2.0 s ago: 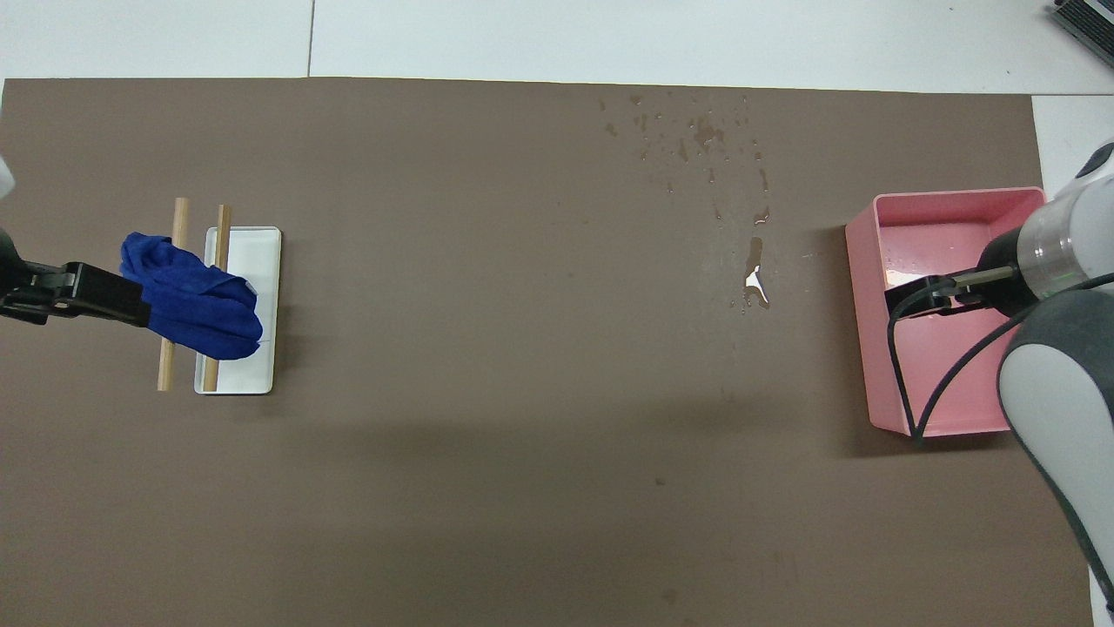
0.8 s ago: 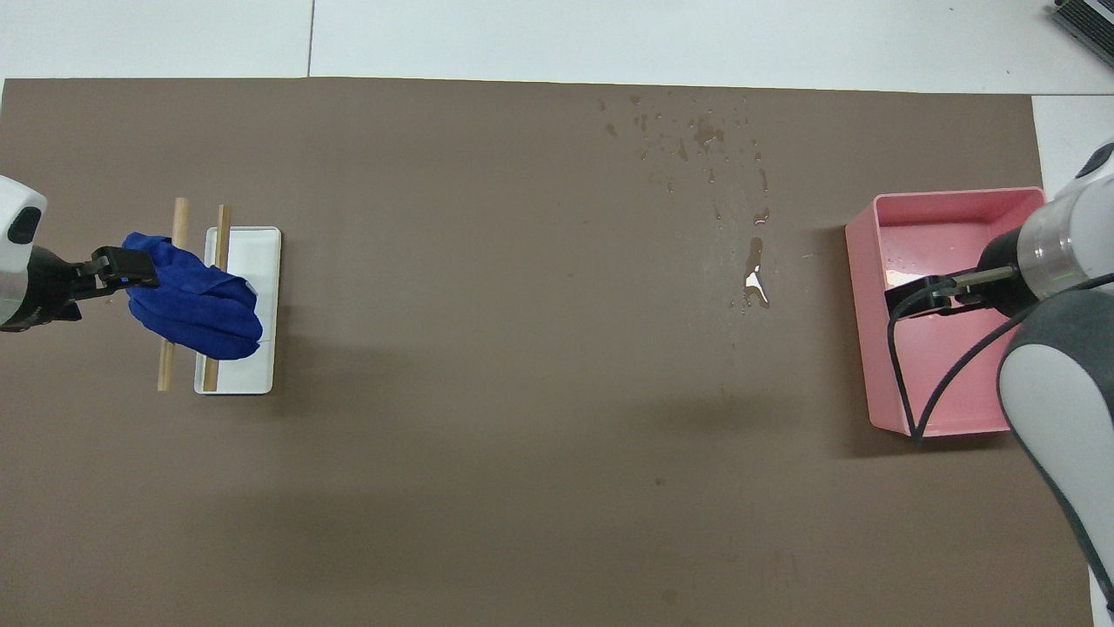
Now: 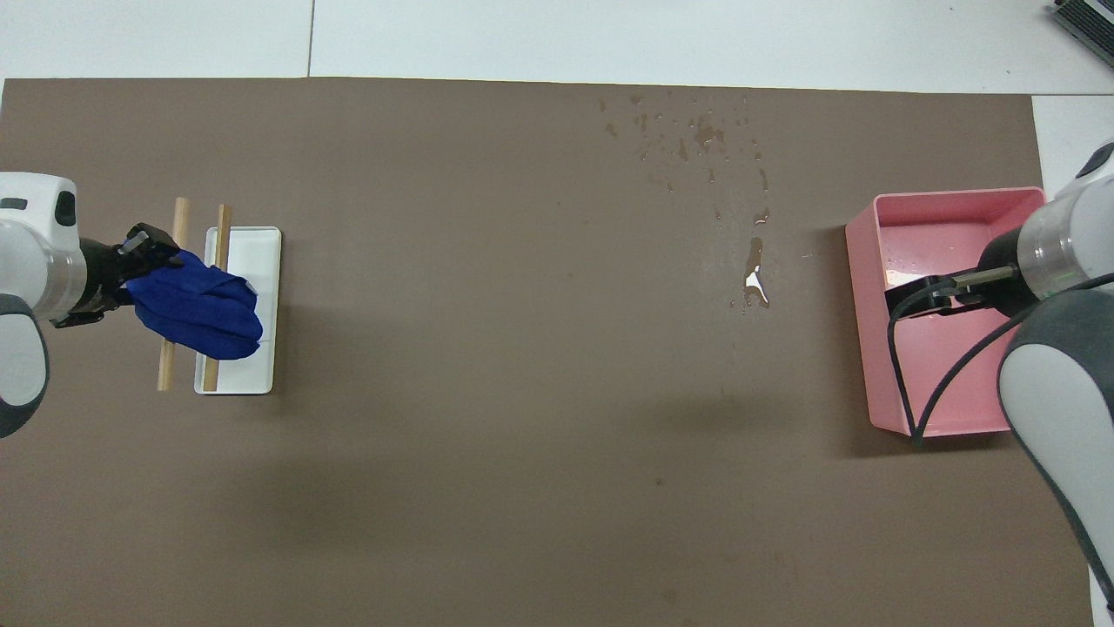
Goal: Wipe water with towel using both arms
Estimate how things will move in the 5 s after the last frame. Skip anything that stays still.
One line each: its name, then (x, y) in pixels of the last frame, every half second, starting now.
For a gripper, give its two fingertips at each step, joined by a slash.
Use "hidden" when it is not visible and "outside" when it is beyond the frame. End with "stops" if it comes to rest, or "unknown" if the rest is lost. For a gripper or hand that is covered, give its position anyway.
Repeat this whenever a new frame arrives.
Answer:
blue towel: (195, 301) (197, 300) (212, 282) (351, 284) (489, 286) (541, 267) (582, 269) (594, 279) (599, 282) (601, 281) (607, 292)
robot's left gripper: (172, 256)/(129, 293) (156, 265)/(142, 276) (177, 245)/(165, 255) (317, 258)/(310, 273) (454, 258)/(453, 275) (509, 244)/(511, 261) (556, 246)/(559, 264) (587, 255)/(589, 273) (593, 259)/(596, 276) stops
robot's right gripper: (984, 299)/(896, 310) (985, 299)/(897, 310) (994, 304)/(907, 314) (992, 312)/(904, 323) (954, 307)/(870, 307) (807, 316)/(751, 262) (678, 287)/(669, 199) (594, 280)/(598, 197) (584, 293)/(587, 212) (572, 275)/(570, 238) (575, 263)/(574, 262)

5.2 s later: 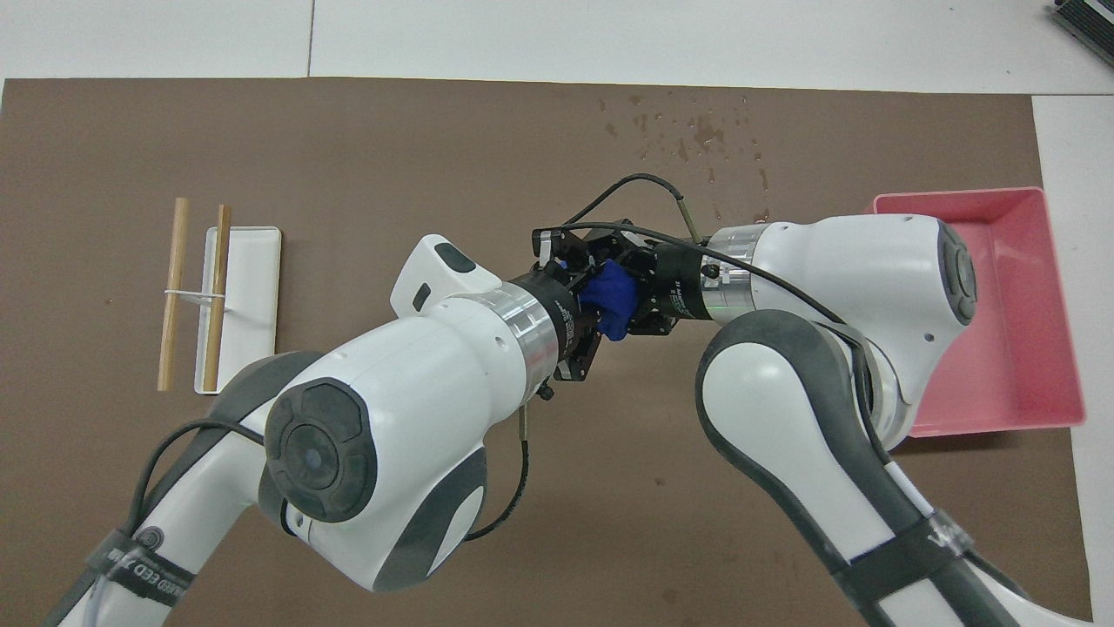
blue towel: (609, 298) (661, 330) (727, 329) (748, 306) (758, 279) (753, 267) (749, 258) (747, 262) (759, 309) (762, 321) (759, 328)
robot's left gripper: (598, 263)/(602, 287) (581, 233)/(580, 319) (456, 211)/(422, 284) (336, 238)/(259, 274) (218, 289)/(122, 286) (215, 307)/(120, 300) (193, 310)/(98, 308) stops
robot's right gripper: (587, 279)/(587, 279) (656, 315)/(656, 315) (739, 313)/(739, 313) (773, 272)/(773, 272) (774, 246)/(774, 246) (756, 238)/(756, 238) (738, 210)/(738, 210) (735, 223)/(735, 223) (738, 266)/(738, 266) (736, 289)/(736, 289) (725, 308)/(725, 308)

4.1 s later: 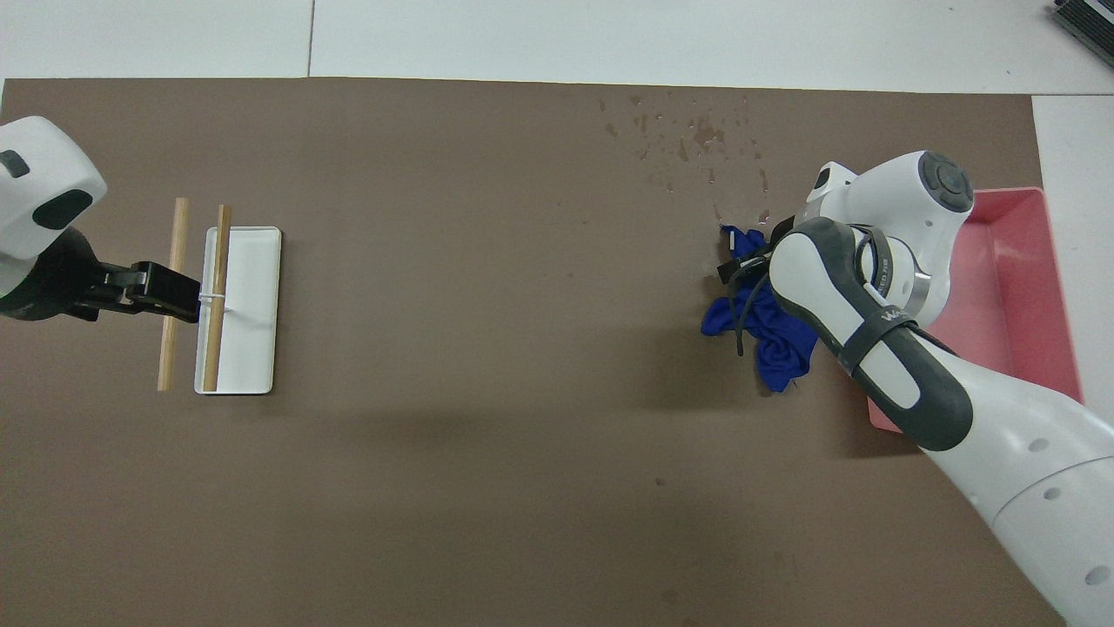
blue towel: (764, 315) (761, 323) (758, 331) (756, 338) (753, 346) (752, 348) (751, 347) (750, 347) (764, 334) (777, 323) (778, 321)
robot's right gripper: (739, 272)/(739, 272) (732, 297)/(732, 297) (725, 308)/(725, 308) (725, 308)/(725, 308) (725, 308)/(725, 308) (728, 306)/(728, 306) (728, 306)/(728, 306) (728, 306)/(728, 306) (746, 303)/(746, 303) (789, 291)/(789, 291) (786, 291)/(786, 291)

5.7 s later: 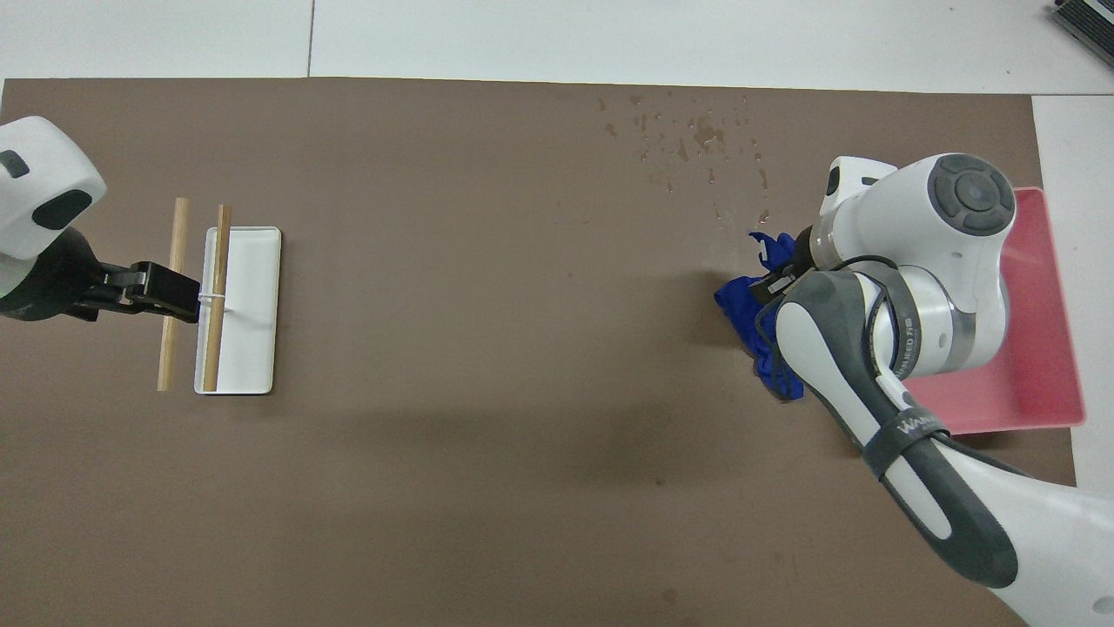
blue towel: (775, 315) (773, 302) (770, 270) (768, 249) (772, 261) (781, 295) (806, 306) (884, 304) (1020, 313) (1019, 305) (945, 323)
robot's right gripper: (776, 274)/(776, 274) (765, 240)/(765, 240) (789, 185)/(789, 185) (770, 181)/(770, 181) (758, 219)/(758, 219) (763, 274)/(763, 274) (791, 285)/(791, 285) (915, 308)/(915, 308) outside (1053, 284)/(1053, 284) (1065, 280)/(1032, 311)

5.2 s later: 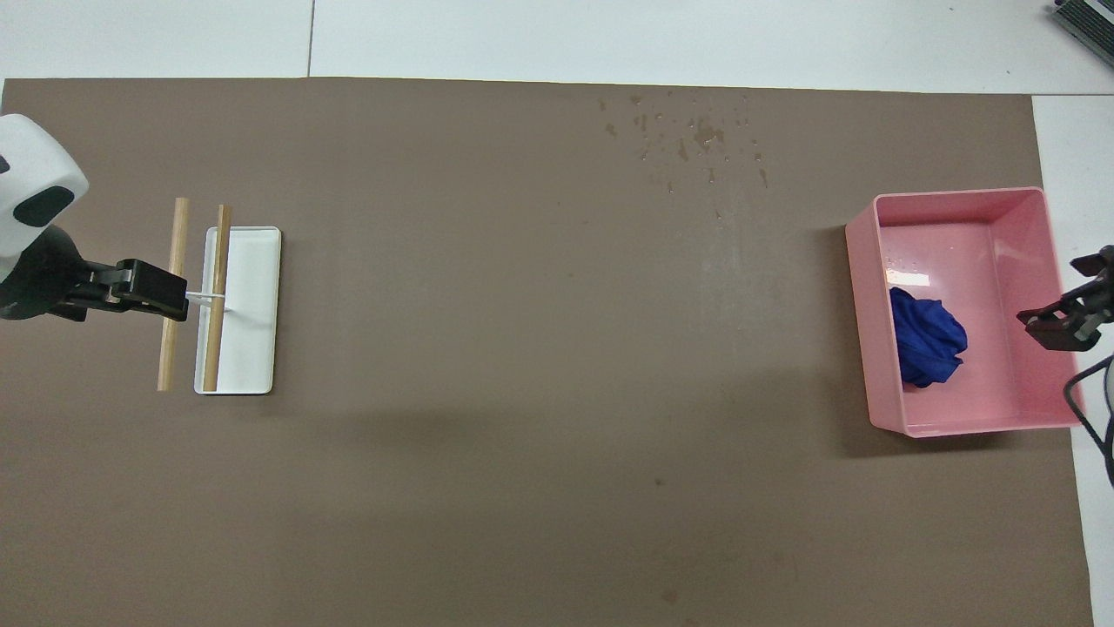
robot's right gripper: (1081, 271)/(1031, 318) outside/(1059, 326) outside/(1028, 352) (1003, 319)/(912, 337) (972, 313)/(881, 323) (976, 301)/(884, 310) (976, 301)/(885, 310) (993, 303)/(902, 309) (982, 303)/(891, 312) (993, 289)/(901, 297) (1037, 280)/(941, 286)

